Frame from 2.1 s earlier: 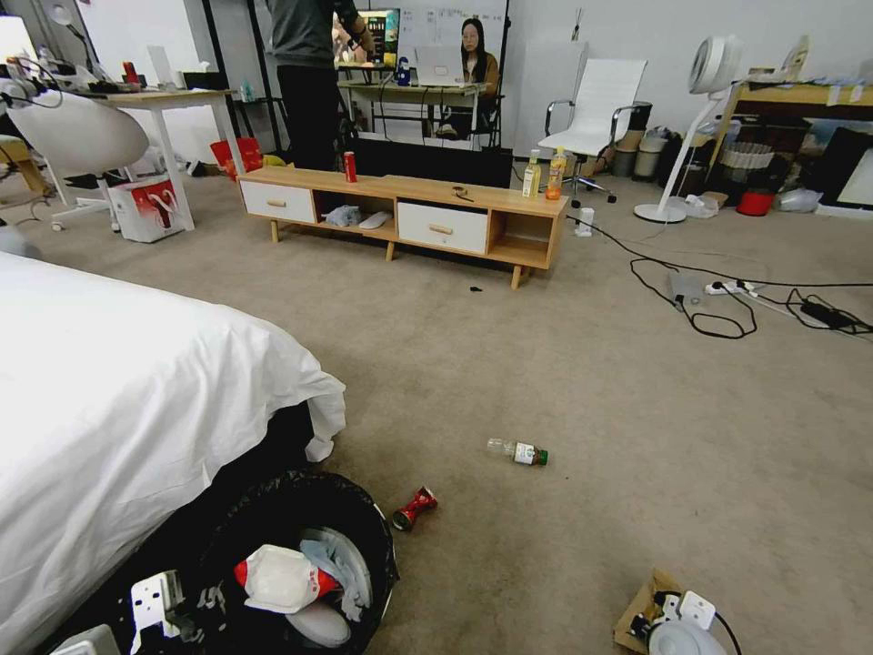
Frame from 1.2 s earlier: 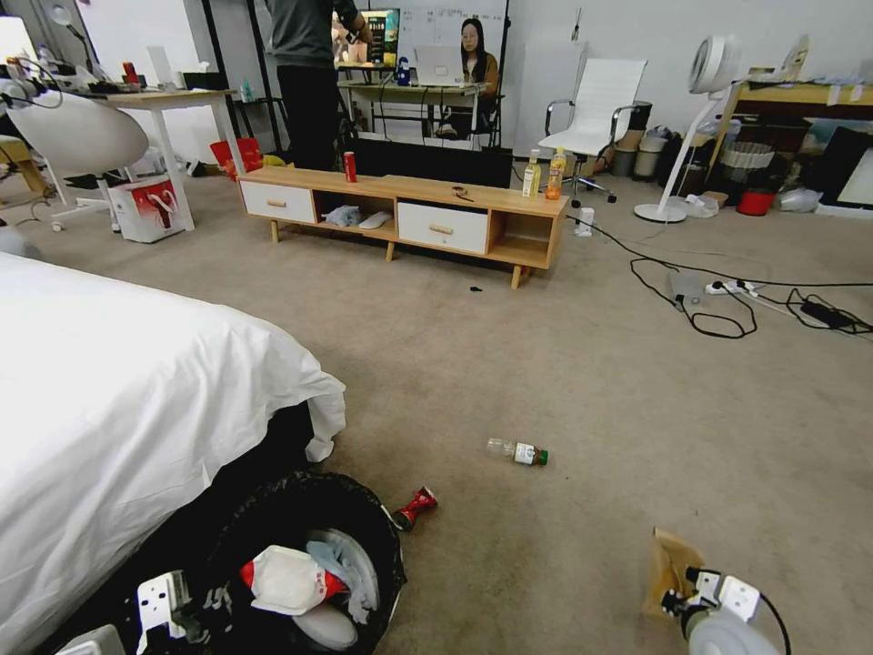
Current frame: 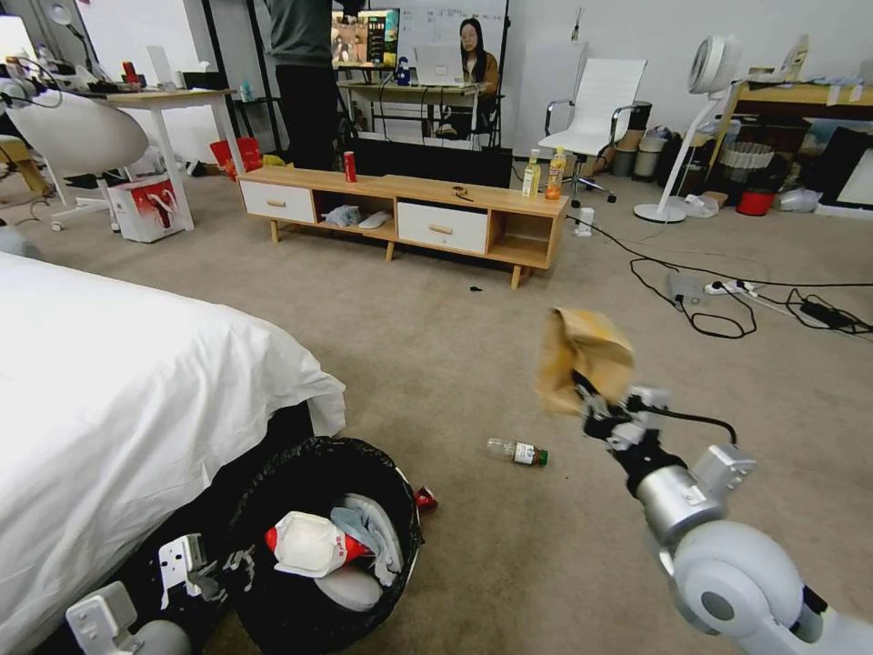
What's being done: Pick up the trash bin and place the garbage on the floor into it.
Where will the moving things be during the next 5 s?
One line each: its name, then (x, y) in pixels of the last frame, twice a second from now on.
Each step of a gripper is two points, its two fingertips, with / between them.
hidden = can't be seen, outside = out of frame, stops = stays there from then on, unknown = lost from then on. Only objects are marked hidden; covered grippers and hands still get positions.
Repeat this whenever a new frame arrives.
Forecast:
brown paper bag: (584, 362) (472, 375) (333, 461) (339, 485) (345, 509) (351, 534) (353, 524) (355, 523) (357, 526) stops
robot's right gripper: (567, 373)/(567, 373) (454, 392)/(454, 392) (351, 470)/(351, 471) (322, 500)/(322, 501) (346, 545)/(346, 545) (369, 546)/(369, 546) (370, 535)/(364, 539) (384, 518)/(346, 545) (388, 508)/(337, 544) (393, 500)/(341, 535) (406, 494)/(354, 526)

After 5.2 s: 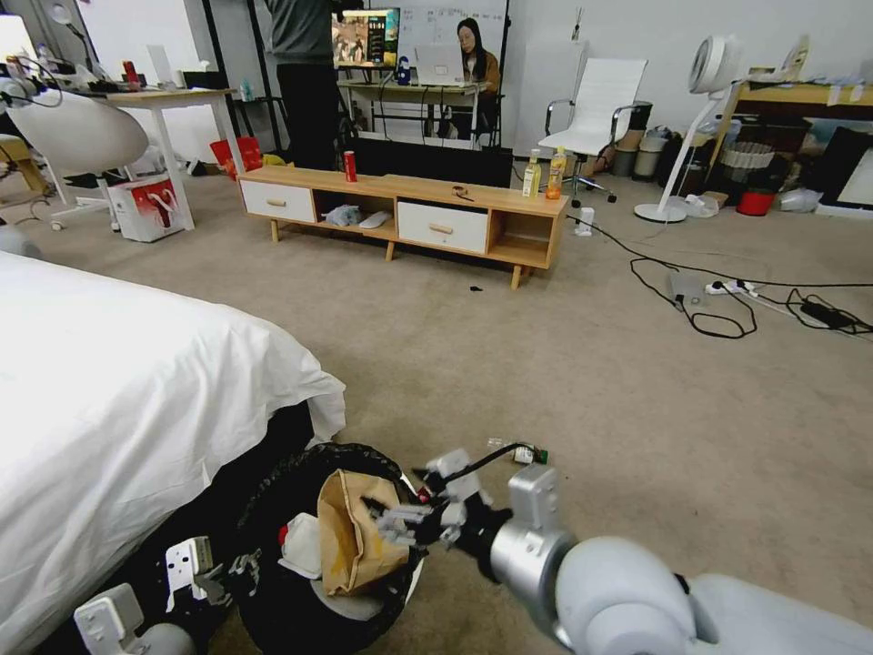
black-lined trash bin: (329, 551) (320, 559) (312, 567) (306, 572) (305, 571) (304, 570) (303, 570) stops
brown paper bag: (362, 529) (351, 547) (341, 565) (336, 575) stops
robot's left gripper: (261, 545)/(262, 545) (239, 564)/(240, 564) (227, 586)/(229, 586) (226, 597)/(227, 596) (222, 595)/(223, 594) (221, 591)/(222, 591) stops
robot's right gripper: (419, 475)/(366, 502) (501, 347)/(450, 353) (597, 292)/(546, 287) (666, 310)/(606, 313) (714, 353)/(644, 360) (733, 401)/(660, 404) (687, 444)/(607, 452) (665, 447)/(589, 458) (661, 441)/(587, 453) stops

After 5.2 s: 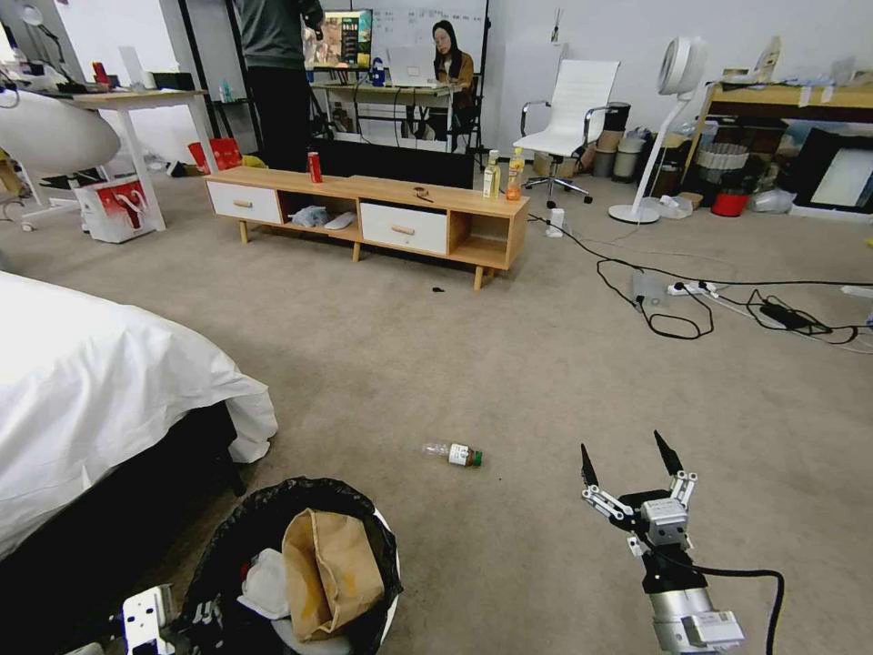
crushed red can: hidden (393, 499) (430, 497) (469, 498) (477, 498) (477, 498) (480, 513) (485, 549) (486, 559) stops

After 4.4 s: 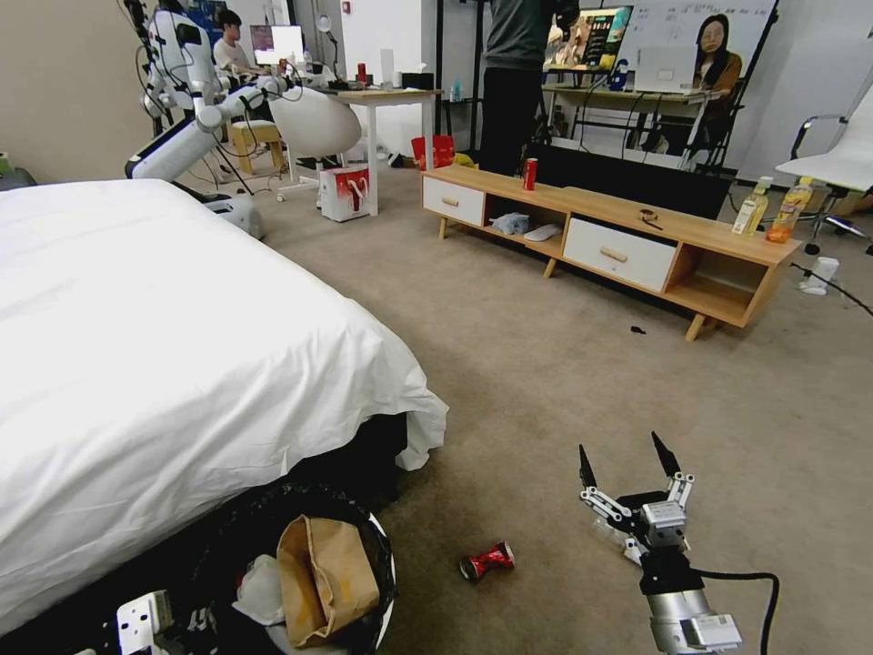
black-lined trash bin: (293, 573) (296, 574) (298, 575) (298, 575) (300, 575) (304, 575) stops
crushed red can: (487, 561) (491, 562) (497, 563) (504, 565) stops
robot's left gripper: (212, 597)/(213, 596) (213, 598)/(215, 598) (215, 600)/(216, 599) (215, 600)/(216, 600) (215, 602)/(216, 601) (223, 599)/(224, 599) (230, 596)/(231, 595) stops
robot's right gripper: (655, 440)/(583, 452) (655, 440)/(583, 451) (656, 440)/(583, 451) (656, 439)/(584, 451) (661, 415)/(592, 427) (643, 409)/(581, 413) (649, 439)/(589, 457) (615, 507)/(578, 551) (565, 529)/(549, 584) (539, 542)/(522, 595) (543, 553)/(525, 603)

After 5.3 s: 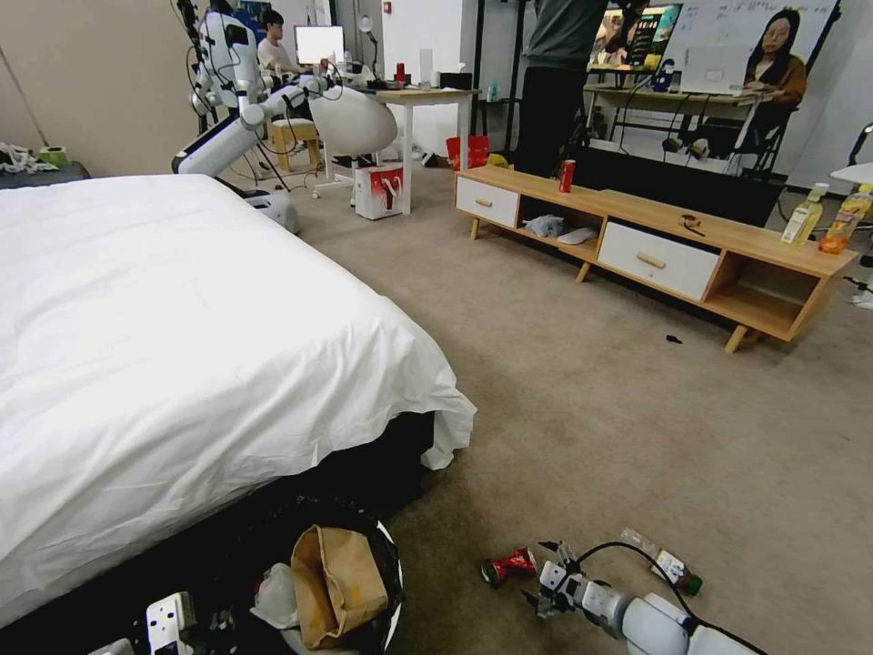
black-lined trash bin: (307, 577) (305, 578) (304, 578) (303, 577) (303, 578) (303, 579) (311, 577) (319, 576) (315, 565) (321, 557) (321, 555)
brown paper bag: (337, 585) (335, 588) (334, 587) (333, 585) (333, 585) (334, 585) (342, 584) (349, 583) (345, 562) (349, 550) (349, 547)
crushed red can: (509, 566) (509, 566) (502, 568) (493, 570) (490, 570) (491, 569) (504, 529) (517, 490) (487, 396) (383, 390) (357, 441)
robot's left gripper: (231, 602)/(232, 602) (229, 605)/(231, 604) (229, 603)/(231, 602) (227, 603)/(228, 602) (229, 601)/(230, 601) (229, 602)/(230, 601) (234, 604)/(235, 604) (246, 598)/(247, 597) (241, 576)/(242, 575) (246, 558)/(247, 558) (248, 549)/(249, 548)
robot's right gripper: (545, 542)/(527, 589) (547, 533)/(528, 577) (524, 528)/(506, 572) (502, 534)/(484, 579) (494, 548)/(483, 576) (494, 567)/(491, 574) (511, 567)/(507, 573) (515, 479)/(509, 485) (481, 386)/(474, 392) (361, 395)/(353, 402) (294, 487)/(286, 497)

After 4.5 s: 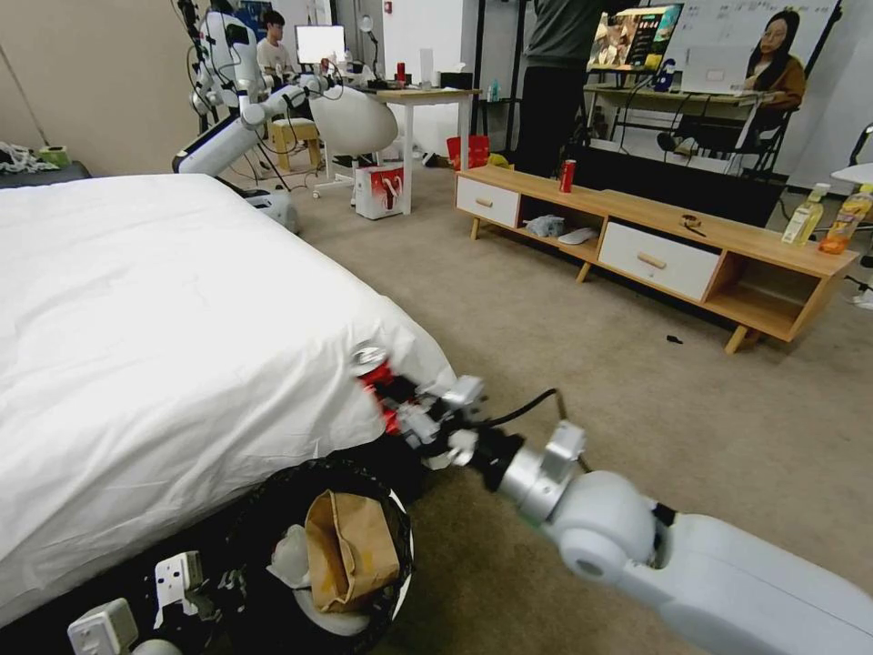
black-lined trash bin: (321, 557) (321, 555) (322, 553) (322, 551) (322, 552) (322, 553) (317, 557) (308, 564) (301, 567) stops
brown paper bag: (349, 550) (349, 547) (348, 544) (348, 542) (348, 543) (348, 545) (343, 551) (336, 561) (330, 568) (328, 572) (330, 575)
crushed red can: (383, 390) (357, 441) (331, 493) (309, 535) (306, 540) (303, 545) (297, 552) (285, 566) (278, 572) stops
robot's left gripper: (246, 558)/(247, 558) (248, 549)/(249, 548) (249, 548)/(250, 547) (250, 549)/(251, 548) (250, 548)/(252, 548) (249, 551)/(250, 551) (247, 556)/(248, 556) (229, 571)/(230, 571) (219, 579)/(220, 578) stops
robot's right gripper: (361, 395)/(353, 402) (294, 487)/(286, 497) (301, 518)/(294, 528) (314, 532)/(307, 541) (320, 524)/(303, 549) (338, 499)/(295, 560) (353, 445)/(302, 504) (484, 304)/(427, 332) (665, 262)/(599, 272) (736, 361)/(653, 366) (708, 427)/(632, 428)

